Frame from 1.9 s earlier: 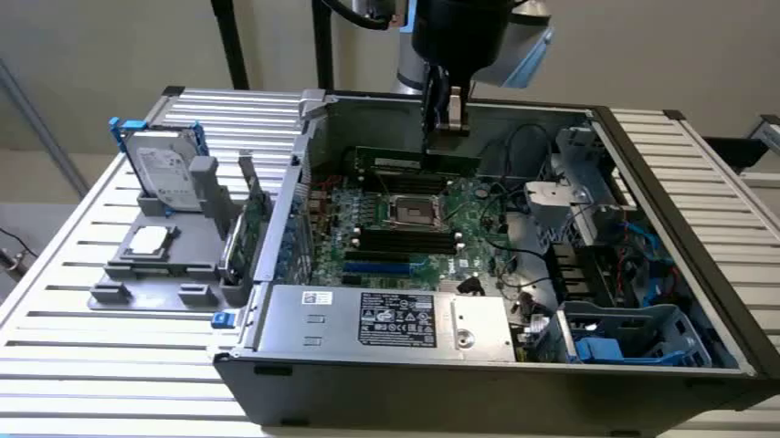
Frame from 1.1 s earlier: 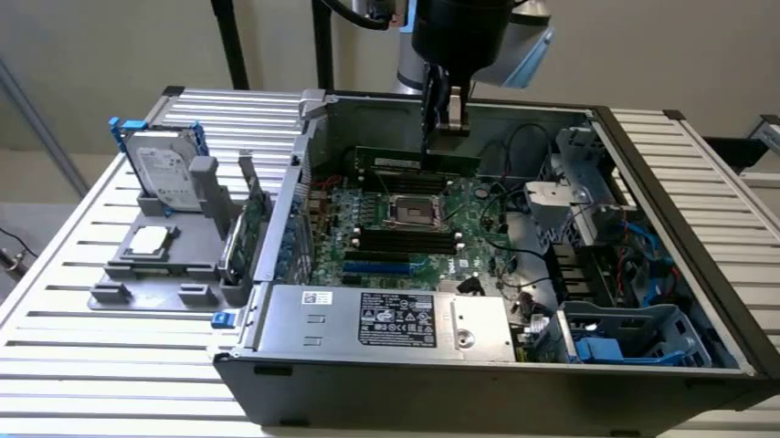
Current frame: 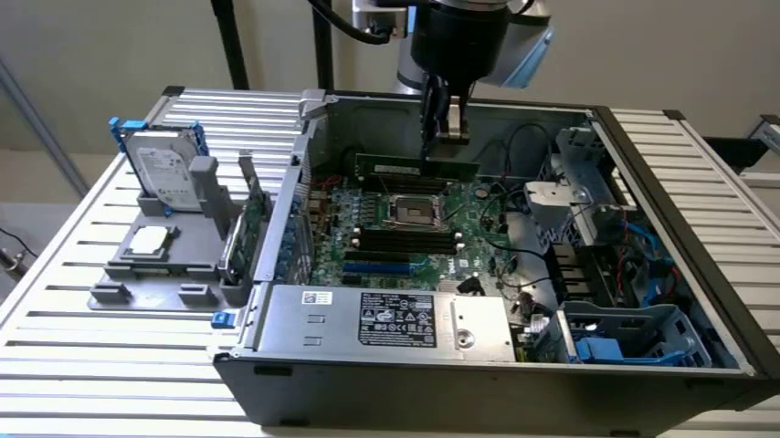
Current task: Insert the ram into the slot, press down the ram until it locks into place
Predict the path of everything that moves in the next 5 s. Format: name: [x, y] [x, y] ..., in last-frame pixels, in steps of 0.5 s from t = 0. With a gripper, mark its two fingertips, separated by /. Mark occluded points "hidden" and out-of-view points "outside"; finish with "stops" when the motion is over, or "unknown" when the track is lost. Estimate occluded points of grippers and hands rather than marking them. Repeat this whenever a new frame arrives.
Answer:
green RAM stick: [417, 168] [417, 174] [418, 180] [421, 185] [422, 190] [422, 194] [421, 199] [419, 204] [417, 208] [416, 213] [414, 217]
gripper: [434, 155]/[434, 156] [433, 160]/[433, 162] [433, 166]/[434, 168] [438, 172]/[438, 173] [437, 176]/[437, 177] [436, 181]/[436, 182] [434, 186]/[435, 188] [433, 191]/[433, 193] [430, 195]/[431, 197] [428, 200]/[428, 201] [426, 204]/[427, 206]

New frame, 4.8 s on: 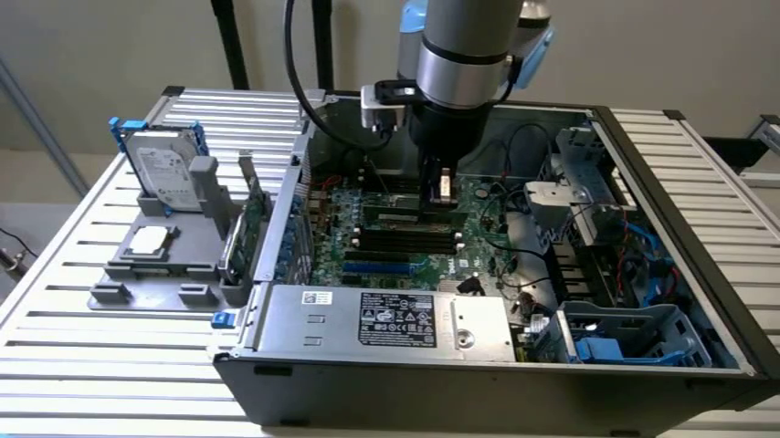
green RAM stick: [414, 215] [414, 221] [413, 224] [412, 227] [410, 231] [409, 233] stops
gripper: [427, 202]/[427, 204] [426, 207]/[426, 209] [425, 211]/[425, 212] [424, 214]/[424, 216] [422, 217]/[422, 219] stops

